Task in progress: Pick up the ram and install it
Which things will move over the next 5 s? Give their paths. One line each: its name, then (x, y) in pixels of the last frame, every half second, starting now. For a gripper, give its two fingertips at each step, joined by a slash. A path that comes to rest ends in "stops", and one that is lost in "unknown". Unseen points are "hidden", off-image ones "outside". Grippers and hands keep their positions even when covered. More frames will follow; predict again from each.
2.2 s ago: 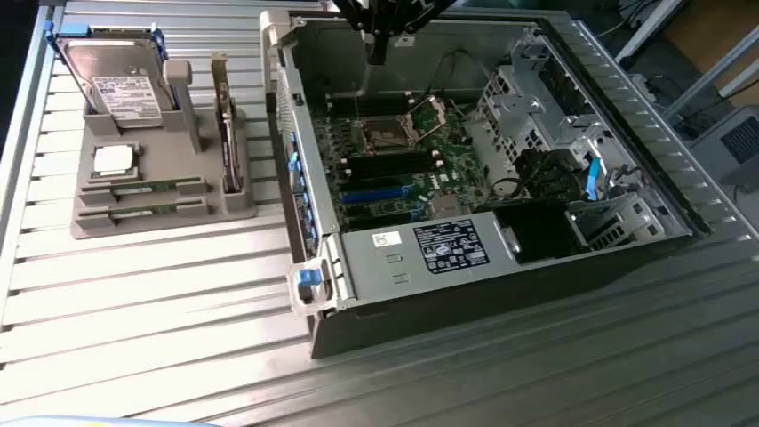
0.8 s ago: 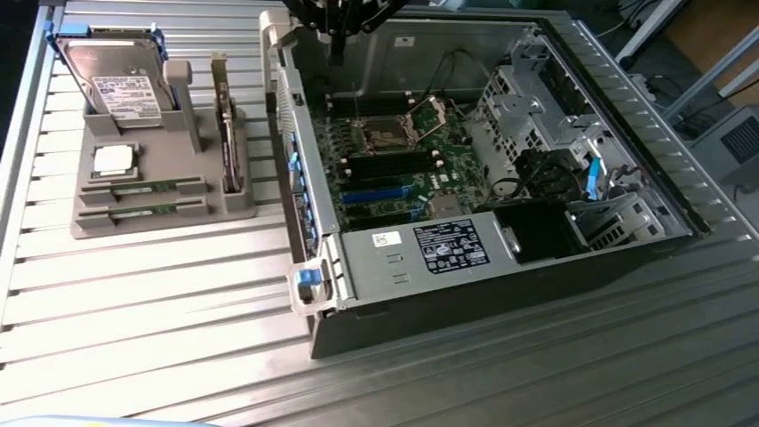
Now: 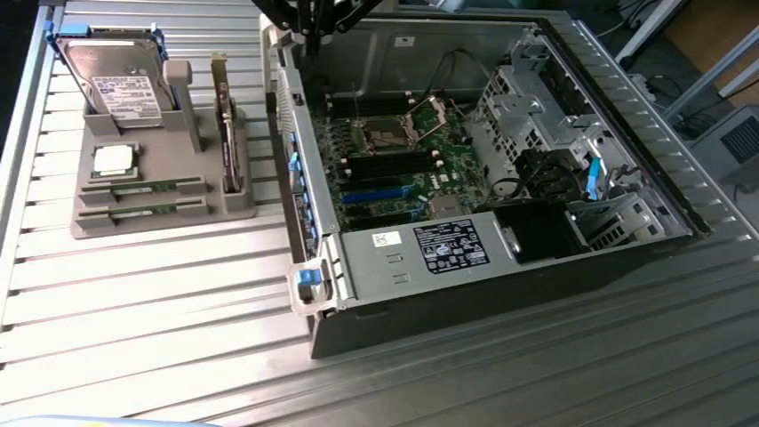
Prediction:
black two-finger gripper: (308, 65)/(315, 65) (293, 66)/(300, 66) (278, 67)/(285, 67) (263, 68)/(270, 68) (241, 68)/(248, 68) (218, 69)/(226, 68) (195, 69)/(203, 68) (173, 70)/(181, 69) (153, 70)/(161, 69) (146, 73)/(154, 72) (146, 78)/(154, 77)

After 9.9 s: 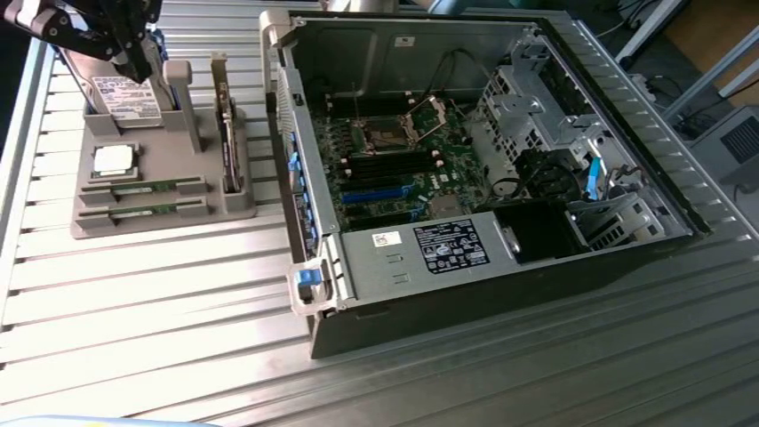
black two-finger gripper: (138, 83)/(142, 77) (133, 86)/(138, 80) (131, 89)/(136, 82) (130, 91)/(134, 83) (132, 93)/(134, 84) (132, 93)/(134, 84) (133, 96)/(134, 87) (134, 101)/(135, 93) (126, 104)/(127, 96) (125, 114)/(126, 106) (126, 126)/(127, 118)

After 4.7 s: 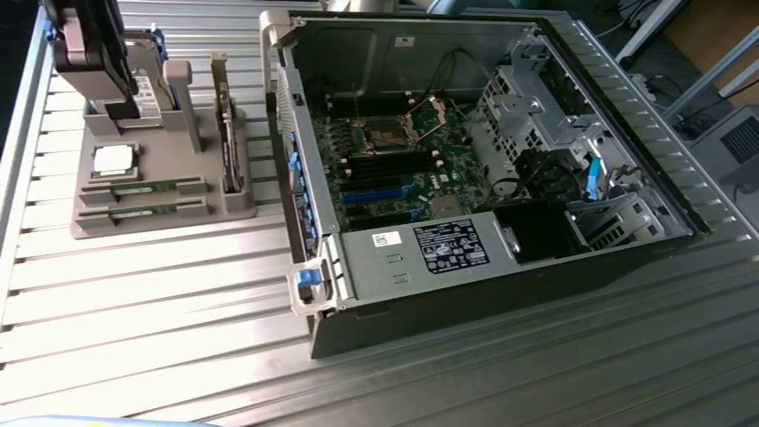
black two-finger gripper: (125, 119)/(126, 110) (127, 131)/(128, 123) (128, 137)/(129, 129) (130, 141)/(131, 133) (130, 144)/(132, 136) (132, 147)/(133, 139) (133, 150)/(134, 142) (134, 153)/(136, 145) (135, 157)/(136, 149) (136, 161)/(137, 152) (138, 165)/(139, 157)

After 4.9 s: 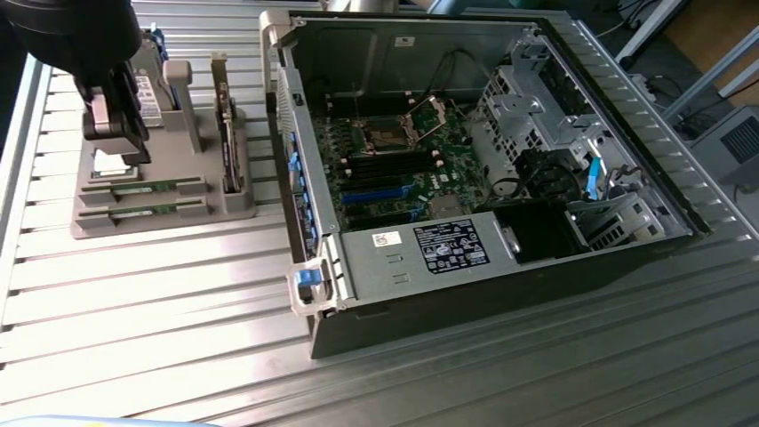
black two-finger gripper: (138, 164)/(139, 155) (140, 170)/(141, 161) (143, 176)/(144, 167) (146, 181)/(147, 173) (148, 189)/(149, 181) (151, 197)/(152, 189) (151, 204)/(153, 195) (150, 208)/(151, 200) (148, 212)/(149, 204) stops

